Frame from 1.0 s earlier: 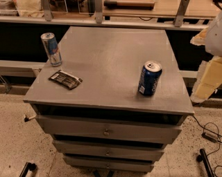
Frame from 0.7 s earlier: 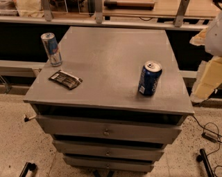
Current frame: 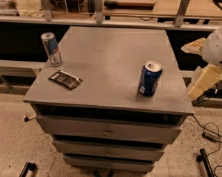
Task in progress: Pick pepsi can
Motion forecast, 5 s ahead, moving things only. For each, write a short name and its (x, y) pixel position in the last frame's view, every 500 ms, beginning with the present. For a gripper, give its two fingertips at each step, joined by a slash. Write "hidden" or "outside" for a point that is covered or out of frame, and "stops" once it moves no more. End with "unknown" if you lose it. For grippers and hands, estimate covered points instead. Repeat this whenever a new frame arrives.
blue pepsi can: (150, 78) (150, 78) (150, 78) (150, 78) (150, 78) (150, 78) (150, 78) (149, 79) (145, 80) (142, 78) (134, 71)
robot gripper: (182, 49)/(185, 97) (178, 53)/(175, 97) (170, 51)/(164, 89) (163, 50)/(155, 85) (155, 53)/(143, 88) (152, 58)/(138, 94) (150, 69)/(136, 104) (147, 70)/(134, 100) (139, 76)/(132, 91) (133, 76)/(131, 87) (125, 68)/(124, 80)

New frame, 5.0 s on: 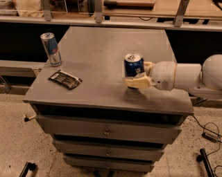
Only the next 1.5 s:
blue pepsi can: (134, 71) (126, 59) (125, 55) (123, 54)
robot gripper: (125, 68)/(124, 80) (117, 57)/(117, 68) (116, 53)/(116, 64) (114, 52)/(114, 62)

